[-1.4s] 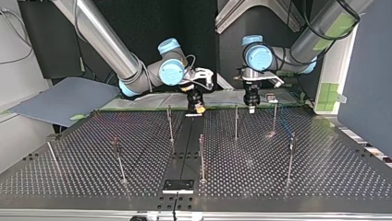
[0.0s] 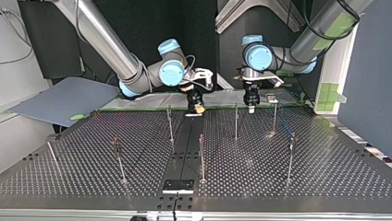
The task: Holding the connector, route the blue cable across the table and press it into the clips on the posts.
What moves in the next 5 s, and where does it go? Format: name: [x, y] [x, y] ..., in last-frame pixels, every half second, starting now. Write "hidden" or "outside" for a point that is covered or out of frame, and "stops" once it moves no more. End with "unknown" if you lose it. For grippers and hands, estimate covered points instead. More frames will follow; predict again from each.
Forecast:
blue cable with connector: [260, 107] [262, 105] [263, 102] [265, 100] [265, 103] [264, 106] [262, 104] [260, 103] [259, 106] stops
robot's left gripper: [252, 112] [252, 112] [258, 105] [258, 100] [260, 105] [256, 112] [252, 105] [249, 105] [250, 112] [250, 111] [251, 114]
robot's right gripper: [200, 106] [200, 98] [200, 98] [200, 98] [196, 109] [196, 111] [198, 107] [196, 109] [192, 112] stops

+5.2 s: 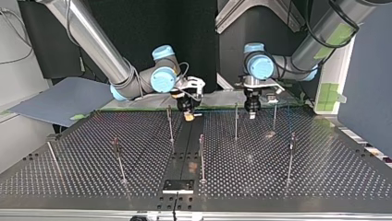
blue cable with connector: [258, 110] [258, 110] [257, 109] [257, 109] [256, 108] [255, 107] [255, 107] [255, 107] [254, 108] [254, 108] [251, 105]
robot's left gripper: [253, 118] [254, 119] [256, 114] [253, 106] [248, 99] [234, 103] [219, 107] [219, 115] [217, 120] stops
robot's right gripper: [190, 114] [189, 118] [190, 117] [191, 117] [191, 116] [189, 117] [187, 119] [187, 120] [186, 120] [186, 120] [182, 126]

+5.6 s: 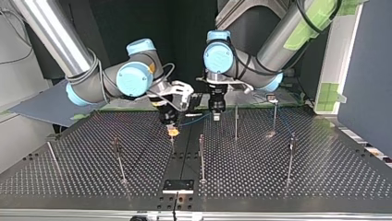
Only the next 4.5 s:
blue cable with connector: [249, 105] [246, 110] [244, 115] [241, 119] [239, 127] [235, 136] [231, 135] [230, 133] [229, 131] [228, 128]
robot's left gripper: [216, 120] [216, 124] [222, 134] [221, 139] [222, 152] [223, 160] [220, 156] [219, 148] [217, 132] [214, 121]
robot's right gripper: [175, 127] [169, 130] [168, 134] [164, 140] [162, 145] [152, 154] [148, 156] [148, 155] [149, 153] [149, 145]

